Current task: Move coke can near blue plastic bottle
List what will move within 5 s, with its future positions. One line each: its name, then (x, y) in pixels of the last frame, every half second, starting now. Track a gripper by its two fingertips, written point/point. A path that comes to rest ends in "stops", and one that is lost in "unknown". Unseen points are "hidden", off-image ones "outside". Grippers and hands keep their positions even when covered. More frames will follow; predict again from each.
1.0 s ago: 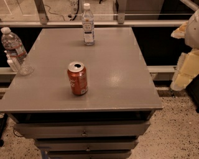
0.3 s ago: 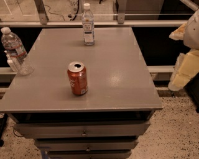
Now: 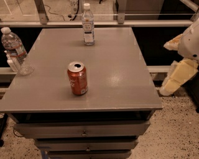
red coke can: (78, 79) (78, 79) (78, 79) (78, 79) (78, 79) (78, 79) (78, 79) (78, 79) (78, 79) (79, 74) (83, 69)
white robot gripper with yellow fingers: (162, 92)/(164, 46) (137, 92)/(144, 54) (120, 93)/(129, 57) (107, 94)/(117, 58) (93, 94)/(105, 58) (89, 96)/(101, 60) (86, 98)/(98, 61) (80, 95)/(93, 62) (74, 91)/(87, 63) (75, 82)/(85, 65) (79, 77)/(89, 62)

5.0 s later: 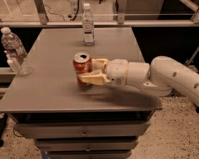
red coke can: (83, 69) (98, 55) (103, 53) (113, 45) (116, 37) (111, 33) (107, 31) (104, 32) (103, 32) (103, 32) (103, 34)
white robot gripper with yellow fingers: (79, 77)/(89, 62) (94, 63)/(104, 47) (98, 62)/(109, 46) (108, 53)/(118, 39) (112, 44)/(120, 31) (107, 39)/(115, 27) (103, 36)/(111, 26) (101, 37)/(109, 27) (99, 36)/(107, 27) (98, 39)/(109, 27) (98, 46)/(114, 26)

